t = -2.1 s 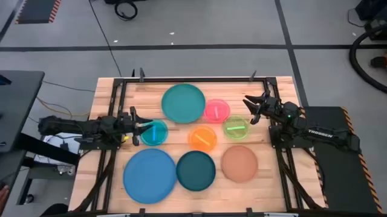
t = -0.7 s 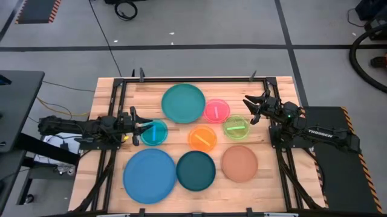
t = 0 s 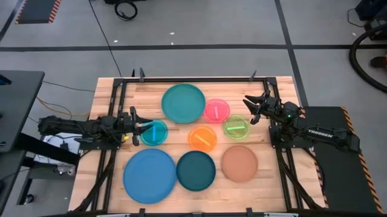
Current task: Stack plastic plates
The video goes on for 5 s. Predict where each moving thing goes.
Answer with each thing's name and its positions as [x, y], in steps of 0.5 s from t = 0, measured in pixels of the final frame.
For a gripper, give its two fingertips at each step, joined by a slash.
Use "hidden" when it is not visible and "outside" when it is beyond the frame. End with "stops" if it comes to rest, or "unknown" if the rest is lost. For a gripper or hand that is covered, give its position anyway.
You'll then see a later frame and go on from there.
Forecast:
robot's left gripper: [153, 121]/[154, 125] [153, 121]/[154, 125] [153, 121]/[154, 125] [153, 120]/[153, 124] [150, 115]/[150, 119] [149, 113]/[149, 116] [151, 113]/[151, 117] [151, 109]/[153, 113] [151, 111]/[154, 116] stops
robot's right gripper: [243, 99]/[245, 95] [243, 99]/[245, 95] [243, 99]/[245, 95] [243, 99]/[245, 95] [247, 97]/[248, 94] [240, 99]/[241, 95] [223, 93]/[225, 90] [204, 98]/[205, 95] [193, 111]/[193, 107] [189, 119]/[188, 115] [196, 99]/[198, 94]

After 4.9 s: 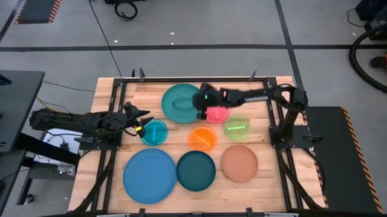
large teal plate: [183, 103] [183, 103] [184, 103] [185, 105] [185, 109] [182, 113] [183, 114] [182, 116] [182, 117] [180, 117] [177, 116]
robot's left gripper: [151, 112]/[154, 117] [151, 110]/[154, 115] [151, 110]/[154, 115] [150, 111]/[154, 116] [150, 111]/[153, 116] [156, 120]/[158, 126] [167, 126]/[167, 133] [169, 130]/[168, 136] [168, 132]/[167, 134] [168, 134]/[168, 135] [167, 136]/[167, 136]
robot's right gripper: [193, 104]/[194, 99] [202, 90]/[205, 87] [201, 97]/[203, 94] [200, 94]/[201, 93] [196, 93]/[196, 93] [190, 94]/[190, 93] [190, 95]/[190, 95] [190, 97]/[190, 96] [189, 98]/[189, 97] [188, 101]/[189, 98] [187, 97]/[189, 92]

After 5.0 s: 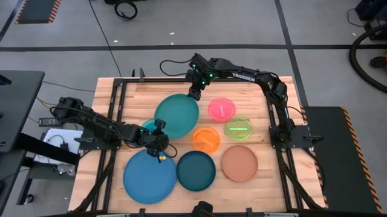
large teal plate: [177, 116] [177, 117] [174, 118] [166, 134] [155, 151] [151, 162] [145, 168] [146, 169] [150, 175] [150, 179] [149, 180]
robot's left gripper: [167, 136]/[167, 136] [168, 137]/[168, 137] [166, 139]/[165, 139] [158, 158]/[158, 159] [150, 175]/[150, 176] [146, 187]/[146, 187] [143, 194]/[143, 195] [143, 193]/[143, 194] [148, 202]/[148, 203] [146, 205]/[146, 206] [147, 207]/[147, 208]
robot's right gripper: [187, 97]/[189, 92] [188, 92]/[191, 86] [189, 89]/[192, 82] [190, 96]/[193, 90] [188, 106]/[191, 97] [187, 107]/[190, 99] [188, 105]/[191, 96] stops

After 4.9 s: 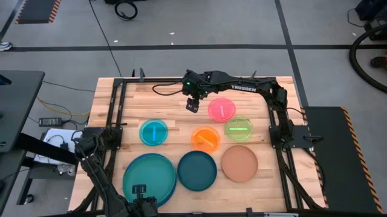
robot's left gripper: [147, 206]/[147, 208] [148, 203]/[149, 208] [147, 194]/[148, 201] [151, 183]/[151, 189] [155, 177]/[154, 183] [162, 175]/[161, 181] [166, 172]/[164, 178] [174, 163]/[172, 169] [182, 162]/[180, 168] [188, 167]/[186, 173] [191, 175]/[189, 181]
robot's right gripper: [189, 103]/[192, 94] [187, 103]/[191, 95] [190, 108]/[192, 99] [196, 130]/[196, 121] [203, 149]/[202, 138] [209, 157]/[207, 147] [212, 164]/[211, 153] [215, 163]/[219, 154] [223, 162]/[227, 153] [234, 156]/[237, 147] [238, 150]/[240, 142]

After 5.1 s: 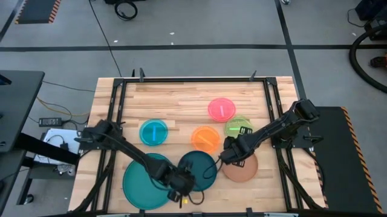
dark teal plate: [197, 171] [197, 171] [197, 171] [197, 171] [197, 172] [197, 172] [177, 175] [151, 176] [149, 173] stops
robot's left gripper: [191, 178]/[188, 184] [194, 188]/[192, 194] [192, 188]/[190, 193] [189, 185]/[186, 190] [187, 187]/[187, 187] [189, 190]/[188, 191] [171, 196]/[171, 197] [147, 194]/[147, 194] [150, 192]/[151, 198] [161, 195]/[161, 203] [168, 195]/[168, 203]
robot's right gripper: [240, 150]/[242, 143] [245, 159]/[246, 151] [242, 163]/[244, 155] [241, 164]/[243, 156] [240, 164]/[242, 157] [240, 165]/[242, 157] [239, 164]/[240, 156] [237, 166]/[239, 158] [237, 167]/[239, 159] [241, 168]/[242, 160] [248, 162]/[250, 154]

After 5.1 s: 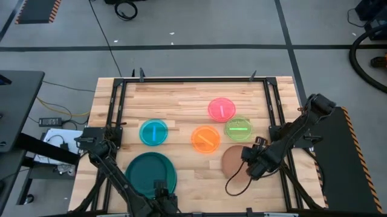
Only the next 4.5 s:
peach plate: [239, 163] [239, 163] [240, 164] [238, 168] [230, 171] [227, 174] [225, 176] [222, 179] [219, 180] [194, 181]
robot's left gripper: [169, 194]/[169, 202] [170, 193]/[170, 201] [173, 197]/[172, 206] [195, 202]/[192, 210] [211, 191]/[206, 200] [214, 188]/[207, 192] [214, 178]/[209, 181] [212, 180]/[210, 180] [210, 182]/[208, 183] [184, 188]/[183, 190]
robot's right gripper: [250, 160]/[252, 153] [252, 153]/[255, 147] [250, 153]/[252, 151] [246, 155]/[247, 154] [239, 155]/[239, 154] [229, 160]/[230, 160] [227, 162]/[228, 161] [227, 162]/[227, 161] [224, 162]/[224, 158] [226, 148]/[226, 142]

